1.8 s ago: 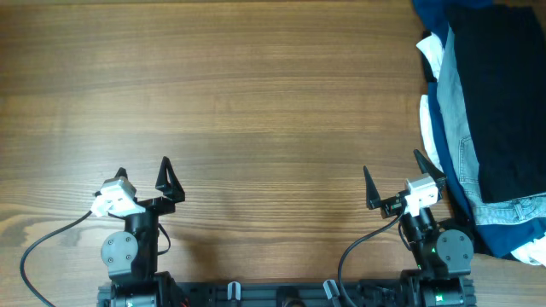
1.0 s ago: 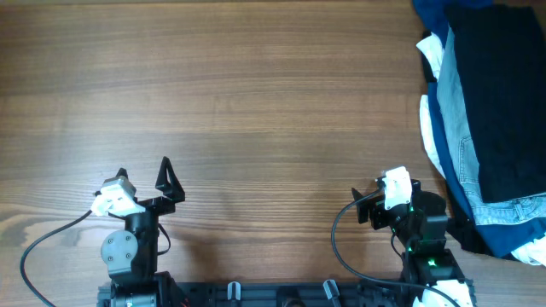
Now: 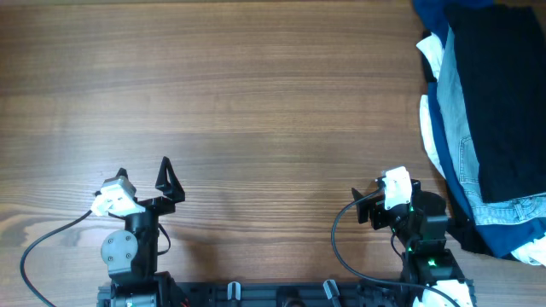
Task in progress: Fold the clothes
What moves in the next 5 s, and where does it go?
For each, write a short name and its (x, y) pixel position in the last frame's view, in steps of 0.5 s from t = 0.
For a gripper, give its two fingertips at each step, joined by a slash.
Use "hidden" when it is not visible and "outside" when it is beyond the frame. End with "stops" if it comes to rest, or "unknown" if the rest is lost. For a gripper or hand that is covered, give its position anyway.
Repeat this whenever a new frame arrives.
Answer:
robot's left gripper: (124, 169)/(164, 159) (124, 169)/(164, 159) (124, 169)/(164, 159) (133, 166)/(173, 160) (136, 102)/(174, 90) (142, 107)/(179, 94) (142, 110)/(178, 97) (140, 112)/(176, 97) (143, 115)/(179, 99) (139, 113)/(176, 98) (136, 105)/(173, 91)
robot's right gripper: (355, 192)/(392, 178) (355, 192)/(392, 178) (359, 159)/(400, 144) (353, 111)/(395, 88) (345, 91)/(383, 65) (342, 54)/(378, 33) (381, 32)/(429, 22) (439, 44)/(485, 47) (449, 84)/(484, 89) (479, 93)/(479, 93) (445, 56)/(445, 56)

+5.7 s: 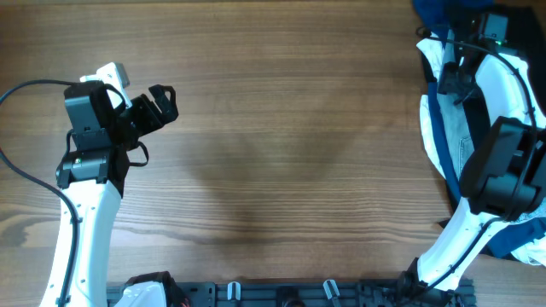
black shorts: (503, 98) (500, 97) (391, 101) (276, 111) (266, 115) (265, 115) (265, 115) (231, 110) (221, 102) (213, 96) (215, 96)
robot's left gripper: (134, 106)/(172, 91) (135, 108)/(172, 93) (81, 103)/(118, 80) (91, 120)/(128, 99) (159, 126)/(197, 118) (196, 102)/(196, 102) (196, 129)/(219, 118) (193, 75)/(193, 75) (176, 42)/(204, 33) (54, 135)/(75, 96) (78, 144)/(99, 107)
robot's right gripper: (450, 88)/(479, 93) (475, 91)/(475, 91) (354, 59)/(355, 59) (257, 87)/(285, 71) (310, 129)/(333, 126) (306, 126)/(328, 124) (303, 121)/(327, 119) (305, 125)/(325, 123) (294, 132)/(311, 126) (243, 149)/(258, 125) (274, 109)/(295, 95)

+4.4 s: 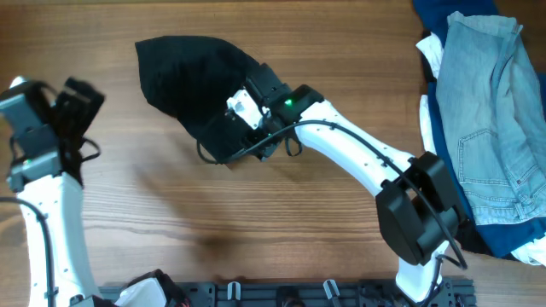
black shorts: (213, 96) (214, 96) (233, 100) (249, 107) (252, 108) (252, 108) (252, 108) (272, 104) (281, 102) (279, 96) (278, 90)
robot's left gripper: (61, 127)/(84, 89) (70, 144)/(90, 106) (109, 138)/(134, 105) (113, 131)/(139, 100) (99, 137)/(123, 103) (101, 142)/(126, 108) (101, 142)/(126, 109) (125, 142)/(157, 116) (268, 168)/(304, 160) (283, 188)/(303, 181) (288, 147)/(288, 146)
robot's right gripper: (247, 150)/(262, 128) (269, 110)/(290, 95) (295, 115)/(297, 114) (303, 128)/(321, 118) (270, 193)/(289, 169) (276, 196)/(288, 181) (282, 187)/(282, 187) (349, 63)/(350, 63) (377, 74)/(377, 74) stops

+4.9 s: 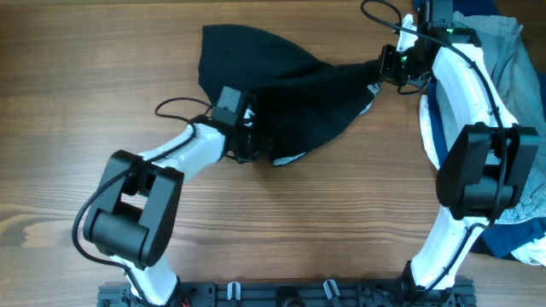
black shorts: (278, 90) (278, 91) (217, 112) (76, 151) (147, 114) (205, 85) (205, 85) (206, 86) (234, 74) (261, 76) (275, 95)
robot's left gripper: (273, 148)/(280, 143) (190, 97)/(190, 97) (122, 40)/(122, 40) (42, 92)/(42, 92) outside outside outside outside outside (104, 71)/(104, 71) (184, 25)/(184, 25)
robot's right gripper: (377, 75)/(377, 75) (374, 59)/(374, 59) (437, 34)/(438, 34) (491, 73)/(504, 74) (361, 46)/(378, 44) (283, 50)/(300, 49) (296, 48)/(317, 51) (291, 58)/(294, 59) (417, 16)/(417, 16) (501, 101)/(502, 101) (387, 22)/(387, 22)

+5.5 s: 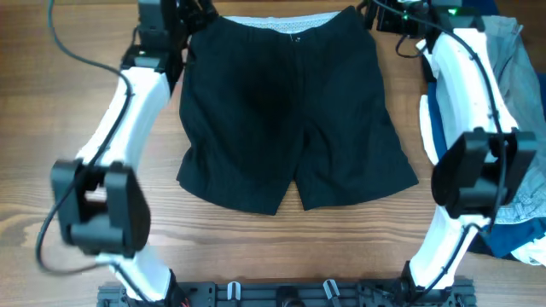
black shorts: (290, 113) (290, 113) (281, 121) (272, 125) (271, 125) (282, 116) (292, 108) (300, 101) (277, 121) (237, 142) (237, 142)
robot's left gripper: (167, 9)/outside (179, 126)/(201, 122) (193, 167)/(193, 167) (151, 193)/(174, 175) (103, 101)/(138, 74) (117, 85)/(153, 64) (185, 78)/(219, 72) (206, 93)/(214, 92) (170, 136)/(170, 136) (127, 180)/(148, 165) (87, 109)/(125, 87)
robot's right gripper: (359, 12)/(395, 17) (330, 57)/(367, 59) (330, 57)/(367, 59) (314, 65)/(351, 65) (271, 122)/(298, 116) (298, 98)/(327, 94) (313, 83)/(347, 83) (314, 63)/(349, 63) (315, 64)/(347, 66) (309, 88)/(344, 89) (316, 142)/(320, 142)

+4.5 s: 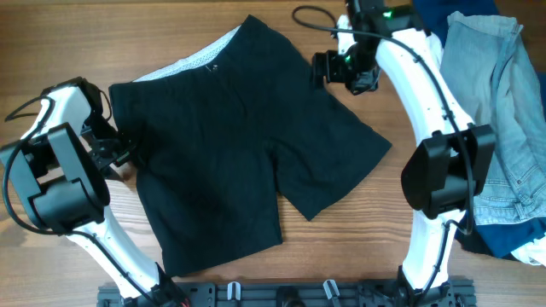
black shorts: (237, 142) (237, 142) (245, 134) (253, 127) (259, 121) (261, 119) (269, 121) (281, 125) (292, 125) (295, 116) (293, 115)
robot's left gripper: (127, 180)/(148, 165) (87, 109)/(125, 87) (117, 90)/(158, 74) (120, 88)/(161, 76) (126, 106)/(165, 97) (132, 114)/(164, 105) (143, 137)/(143, 137) (165, 151)/(166, 151) (181, 150)/(181, 150) (200, 140)/(200, 139) (176, 132)/(177, 132)
robot's right gripper: (309, 88)/(344, 89) (316, 142)/(320, 142) (347, 103)/(348, 103) (352, 76)/(353, 76) (355, 58)/(357, 59) (353, 59)/(360, 59) (331, 106)/(358, 107) (308, 177)/(333, 177) (341, 122)/(357, 127) (360, 118)/(383, 124) (328, 210)/(349, 212)

